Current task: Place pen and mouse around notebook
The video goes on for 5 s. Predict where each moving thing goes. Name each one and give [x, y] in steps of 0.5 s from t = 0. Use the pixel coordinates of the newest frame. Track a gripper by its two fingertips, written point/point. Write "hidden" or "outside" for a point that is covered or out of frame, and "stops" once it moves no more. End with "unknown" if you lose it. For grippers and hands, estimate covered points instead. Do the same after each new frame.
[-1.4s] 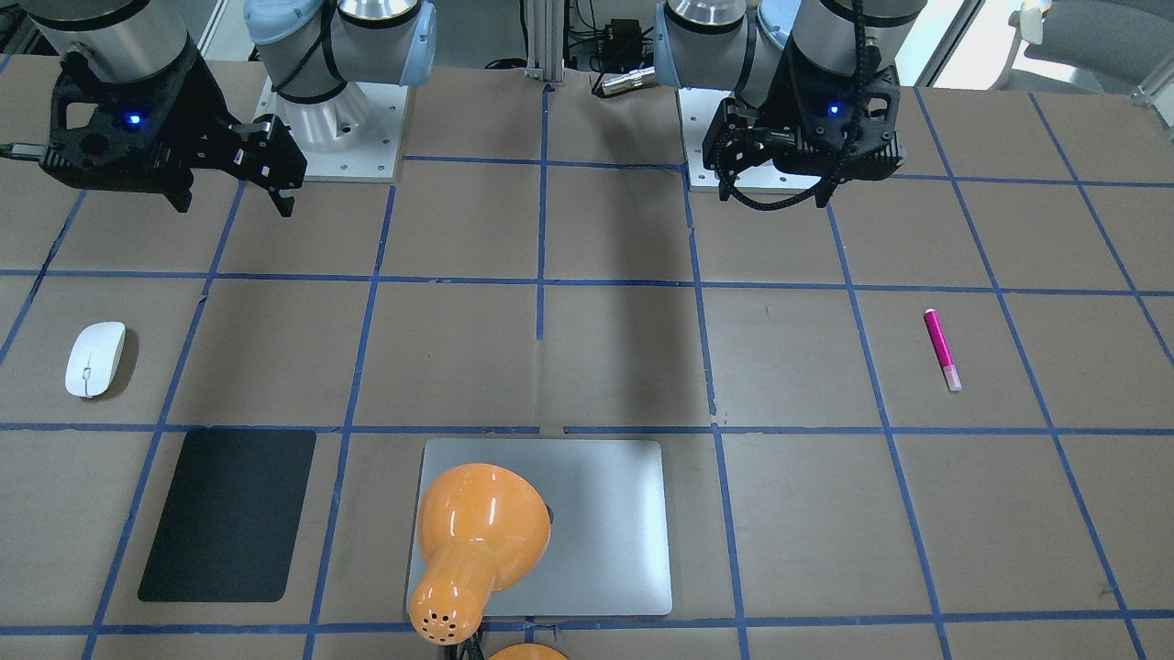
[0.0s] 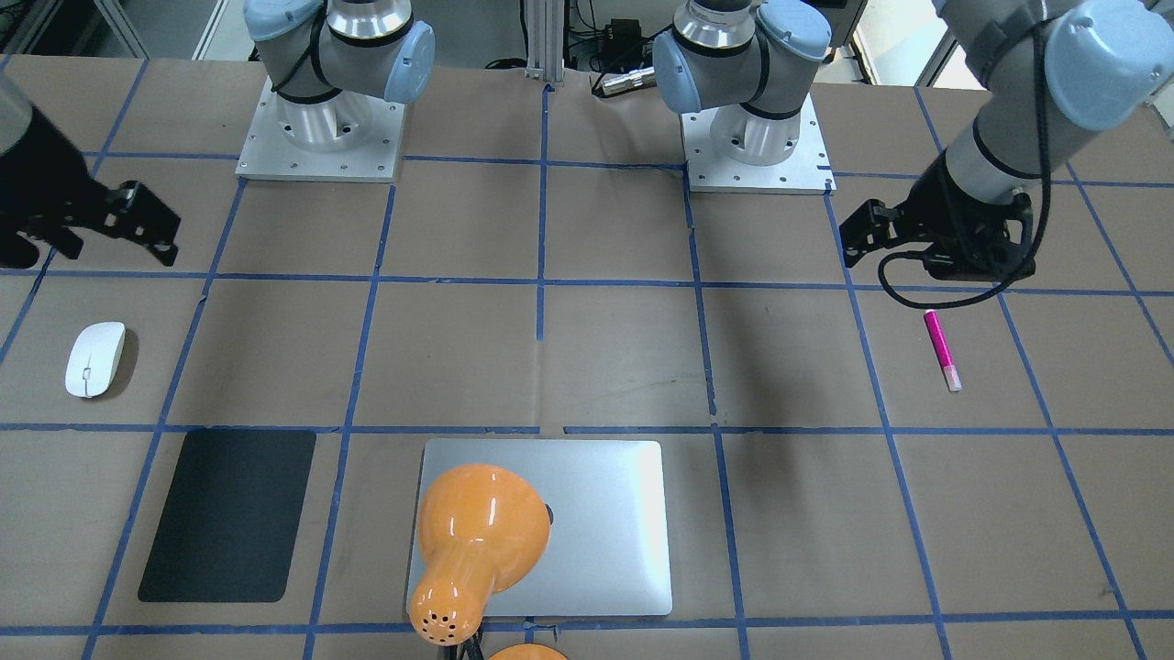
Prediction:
white computer mouse: [95, 358] [95, 358] [95, 358] [95, 358] [95, 358] [95, 358] [96, 365] [98, 379] [104, 398] [161, 464] [198, 496]
pink pen: [941, 350] [941, 350] [941, 350] [941, 350] [941, 350] [941, 350] [921, 347] [883, 341] [837, 336] [701, 341] [605, 335]
robot's left gripper: [928, 266]/[858, 264] [965, 307]/[901, 299] [971, 330]/[912, 323] [967, 346]/[914, 342] [951, 350]/[920, 348] [944, 350]/[929, 349] [951, 346]/[941, 346] [932, 342]/[923, 346] [839, 332]/[832, 339] [704, 337]/[700, 347] [589, 328]/[587, 338]
robot's right gripper: [149, 276]/[62, 271] [91, 341]/[10, 344] [113, 362]/[40, 365] [120, 365]/[51, 367] [124, 366]/[57, 368] [121, 367]/[70, 369] [118, 366]/[74, 368] [112, 368]/[67, 370] [129, 406]/[81, 408] [185, 473]/[135, 471] [218, 525]/[170, 518]

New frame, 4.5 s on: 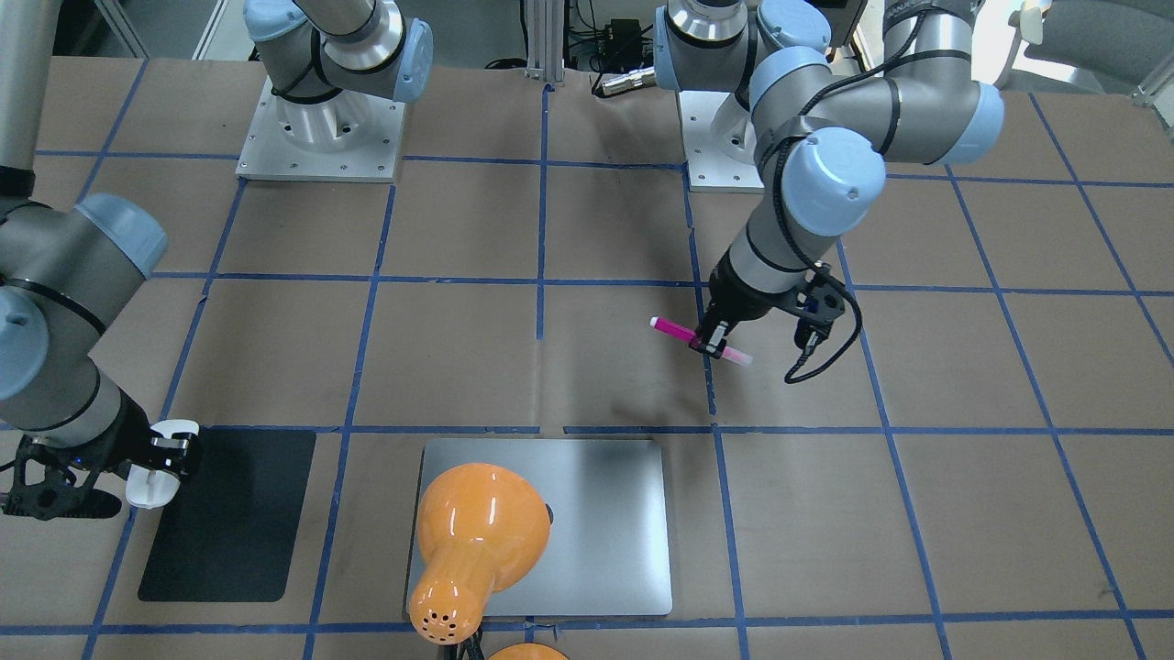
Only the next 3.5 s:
white computer mouse: [161, 464] [198, 496] [224, 517] stops
pink pen: [701, 341] [605, 335] [544, 334] [541, 340] stops
robot's left gripper: [704, 337]/[700, 347] [589, 328]/[587, 338] [541, 330]/[540, 340] [541, 338]/[540, 347] [547, 328]/[542, 367] [595, 304]/[561, 352] [713, 250]/[645, 271] [777, 235]/[693, 234]
robot's right gripper: [185, 473]/[135, 471] [218, 525]/[170, 518] [252, 527]/[205, 522] [259, 525]/[191, 518] [246, 480]/[168, 472] [240, 361]/[157, 350] [282, 269]/[195, 259] [310, 243]/[221, 233]

